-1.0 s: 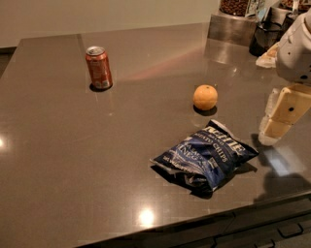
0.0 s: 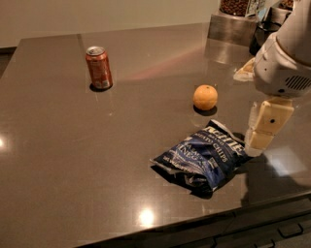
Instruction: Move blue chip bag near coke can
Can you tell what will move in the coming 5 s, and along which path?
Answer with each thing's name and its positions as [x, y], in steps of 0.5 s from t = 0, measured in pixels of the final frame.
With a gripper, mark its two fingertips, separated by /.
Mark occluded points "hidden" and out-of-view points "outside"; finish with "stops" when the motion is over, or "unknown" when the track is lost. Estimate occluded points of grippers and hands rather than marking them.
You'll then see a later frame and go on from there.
blue chip bag: [205, 157] [205, 157] [205, 157] [204, 157] [199, 156] [185, 151] [160, 138] [136, 124] [116, 112] [110, 107] [105, 101]
robot gripper: [235, 77]/[252, 153] [223, 93]/[243, 167] [215, 107]/[238, 179] [211, 126]/[226, 174] [205, 136]/[214, 161] [192, 134]/[196, 148] [168, 120]/[171, 132] [144, 107]/[147, 117] [124, 98]/[126, 107] [118, 94]/[121, 101] [113, 90]/[115, 96]

